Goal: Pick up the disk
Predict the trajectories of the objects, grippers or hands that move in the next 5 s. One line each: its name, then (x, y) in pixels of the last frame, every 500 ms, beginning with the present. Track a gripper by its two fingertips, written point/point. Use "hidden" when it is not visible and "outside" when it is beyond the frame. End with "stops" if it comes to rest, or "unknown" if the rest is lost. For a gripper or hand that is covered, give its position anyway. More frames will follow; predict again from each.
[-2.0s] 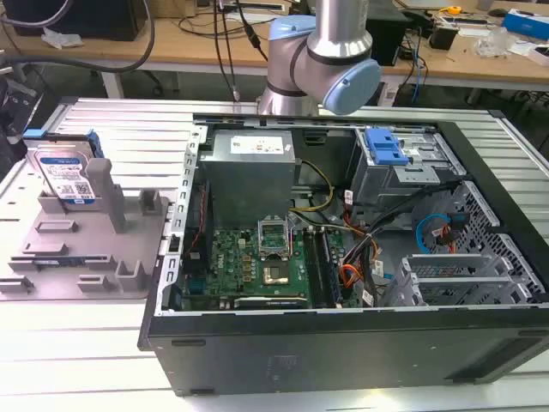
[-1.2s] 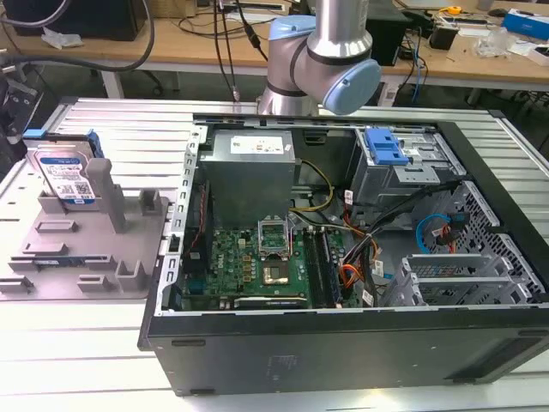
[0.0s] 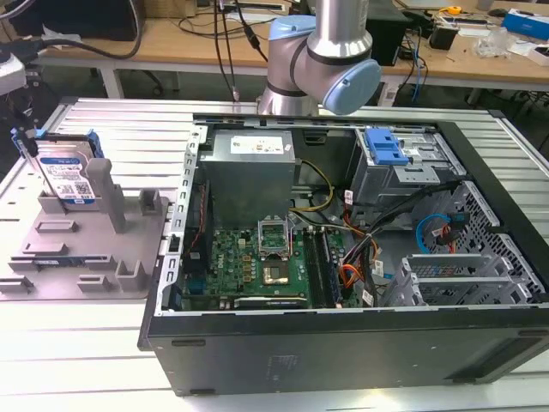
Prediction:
black two-finger gripper: (33, 154)/(0, 170) (34, 153)/(0, 170) (35, 152)/(0, 169) (35, 151)/(0, 169) (33, 151)/(0, 171) (31, 151)/(0, 173) (29, 151)/(1, 175) (30, 152)/(6, 176) (32, 152)/(9, 177) (33, 151)/(11, 177) (33, 149)/(13, 174)

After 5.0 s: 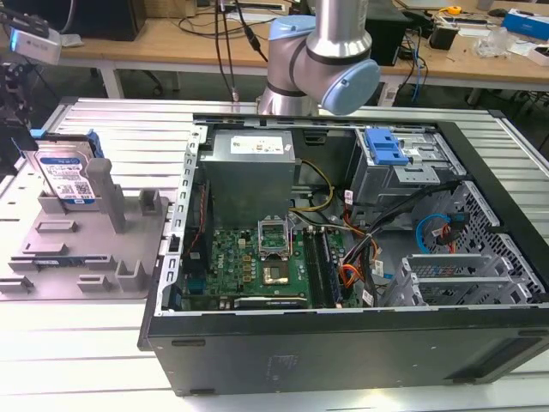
black two-finger gripper: (33, 149)/(13, 174) (40, 138)/(19, 161) (43, 130)/(23, 151) (41, 126)/(21, 147) (39, 123)/(20, 142) (39, 122)/(19, 141) (40, 124)/(20, 144) (42, 128)/(23, 147) (45, 130)/(27, 150) (48, 133)/(31, 154) (50, 134)/(33, 157)

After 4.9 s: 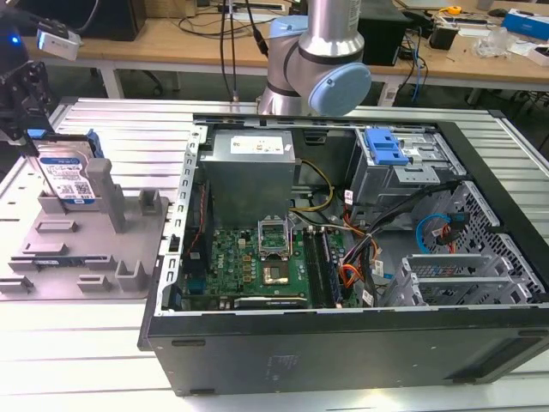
black two-finger gripper: (50, 134)/(33, 156) (52, 136)/(35, 159) (53, 138)/(37, 161) (54, 140)/(38, 163) (53, 141)/(39, 163) (52, 143)/(40, 162) (51, 145)/(41, 162) stops

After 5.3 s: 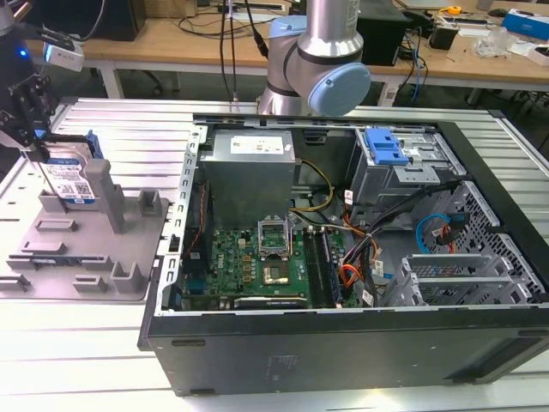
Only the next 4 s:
hard disk in blue caddy: (69, 170) (66, 165) (62, 156) (55, 142) (49, 128) (42, 113) (34, 98) (25, 78) (19, 66)
black two-finger gripper: (49, 147)/(42, 161) (46, 141)/(39, 155) (41, 130)/(33, 145) (31, 112)/(25, 126) (22, 94)/(16, 108) (12, 76)/(7, 90) (4, 57)/(0, 71) (1, 34)/(0, 47) (0, 20)/(0, 33)

